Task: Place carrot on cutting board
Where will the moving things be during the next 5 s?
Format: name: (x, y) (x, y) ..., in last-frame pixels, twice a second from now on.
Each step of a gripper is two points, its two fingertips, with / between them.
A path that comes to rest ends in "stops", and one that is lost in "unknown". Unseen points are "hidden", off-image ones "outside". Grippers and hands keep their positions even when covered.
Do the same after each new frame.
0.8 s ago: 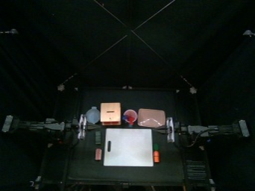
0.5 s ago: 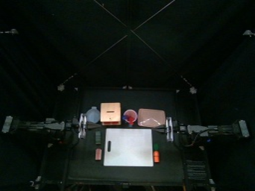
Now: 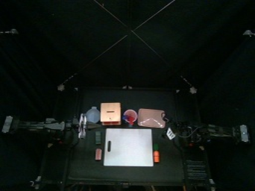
orange toy carrot: (156, 154) (156, 154) (156, 154) (156, 154) (156, 154) (157, 154) (151, 150) (142, 145) (137, 144) (132, 145) (132, 145)
robot's right gripper: (159, 136)/(160, 136) (167, 142)/(168, 142) (161, 148)/(167, 147) (155, 153)/(163, 152) (154, 156)/(162, 156) (153, 157)/(162, 157) (153, 157)/(160, 157) (140, 148)/(147, 149) (127, 145)/(133, 146) (128, 147)/(134, 148) (127, 147)/(135, 148)

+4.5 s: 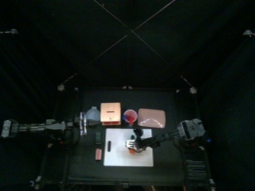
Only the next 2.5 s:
robot's right gripper: (128, 147)/(134, 148) (127, 147)/(135, 148) (127, 147)/(135, 148) (128, 146)/(136, 147) (128, 142)/(136, 142) (131, 144)/(133, 136)

